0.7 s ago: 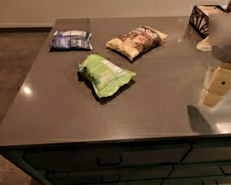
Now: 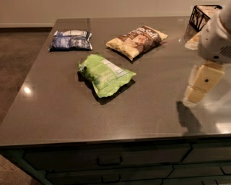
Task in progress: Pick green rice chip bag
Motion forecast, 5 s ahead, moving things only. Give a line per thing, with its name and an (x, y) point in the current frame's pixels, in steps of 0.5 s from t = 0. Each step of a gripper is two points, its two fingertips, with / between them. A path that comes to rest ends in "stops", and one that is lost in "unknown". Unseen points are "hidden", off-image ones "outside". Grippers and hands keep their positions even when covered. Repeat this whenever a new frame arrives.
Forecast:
green rice chip bag: (105, 75) (105, 75) (105, 75) (105, 75) (105, 75) (105, 75) (105, 75) (106, 75) (107, 74) (110, 71) (111, 60)
robot gripper with tan fingers: (188, 105)/(187, 46) (157, 94)/(165, 42) (129, 87)/(142, 41) (112, 86)/(127, 43) (100, 87)/(117, 47) (92, 89)/(111, 51) (88, 90)/(108, 54) (93, 87)/(108, 60) (98, 84)/(109, 65) (104, 79)/(111, 67) (109, 69)/(114, 59)

